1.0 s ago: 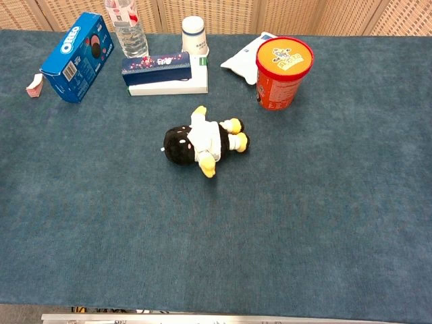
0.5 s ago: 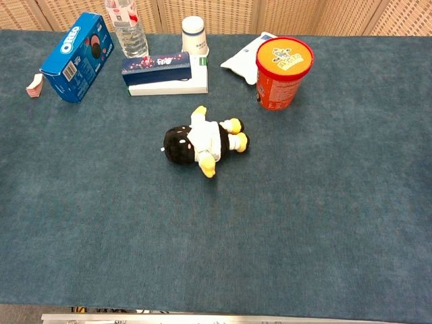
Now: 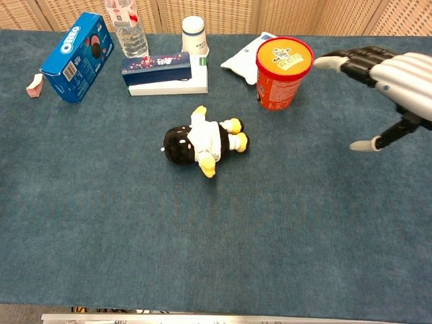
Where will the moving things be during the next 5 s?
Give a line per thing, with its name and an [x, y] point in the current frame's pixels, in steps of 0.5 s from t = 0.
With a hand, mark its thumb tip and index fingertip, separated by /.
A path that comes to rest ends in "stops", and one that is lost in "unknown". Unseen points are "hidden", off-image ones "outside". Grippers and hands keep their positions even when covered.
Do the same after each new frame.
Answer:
five-fingered robot hand: [352, 146]/[315, 63] [237, 161]/[217, 93] [202, 155]/[196, 104] [190, 172]/[186, 121] [192, 181]/[185, 127] [184, 185]/[177, 131] [186, 191]/[177, 134] [184, 190]/[174, 134] [187, 191]/[177, 134] [184, 187]/[175, 130] [187, 187]/[176, 128]

